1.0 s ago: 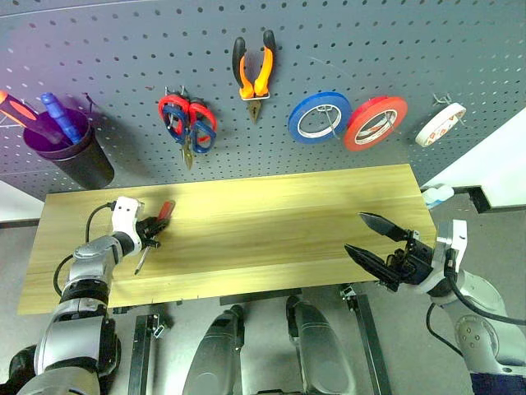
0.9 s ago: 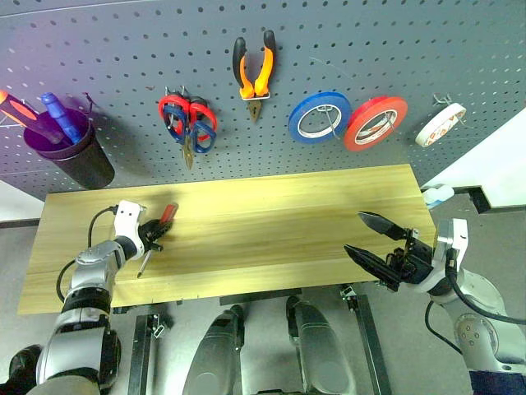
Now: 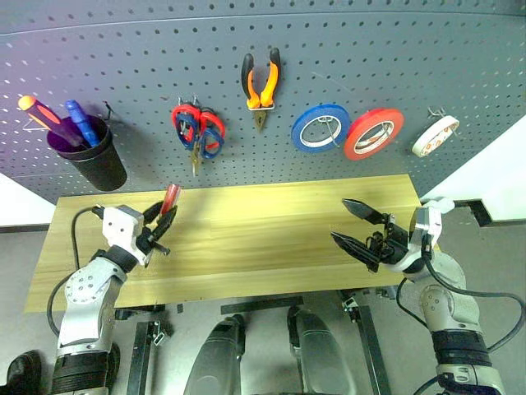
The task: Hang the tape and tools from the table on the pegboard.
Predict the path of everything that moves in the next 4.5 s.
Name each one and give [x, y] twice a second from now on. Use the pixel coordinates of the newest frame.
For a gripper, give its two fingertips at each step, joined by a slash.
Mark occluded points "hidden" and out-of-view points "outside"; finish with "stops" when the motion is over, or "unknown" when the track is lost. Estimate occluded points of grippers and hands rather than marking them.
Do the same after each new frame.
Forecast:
red-handled screwdriver: [163, 217] [141, 163] [120, 109] [103, 70] [107, 102] [112, 147] [117, 151] [117, 156] [124, 165] [132, 174]
left gripper: [163, 202]/[177, 206] [138, 145]/[155, 151] [113, 89]/[133, 96] [95, 47]/[117, 56] [94, 78]/[117, 84] [82, 108]/[118, 117] [100, 102]/[147, 114] [165, 157]/[202, 169] [154, 207]/[189, 213] [144, 258]/[177, 258]
right gripper: [330, 233]/[341, 200] [329, 224]/[339, 192] [328, 215]/[338, 184] [327, 207]/[336, 178] [331, 208]/[341, 179] [334, 210]/[345, 181] [332, 204]/[345, 177] [329, 190]/[355, 175] [336, 216]/[366, 206] [344, 241]/[377, 237]

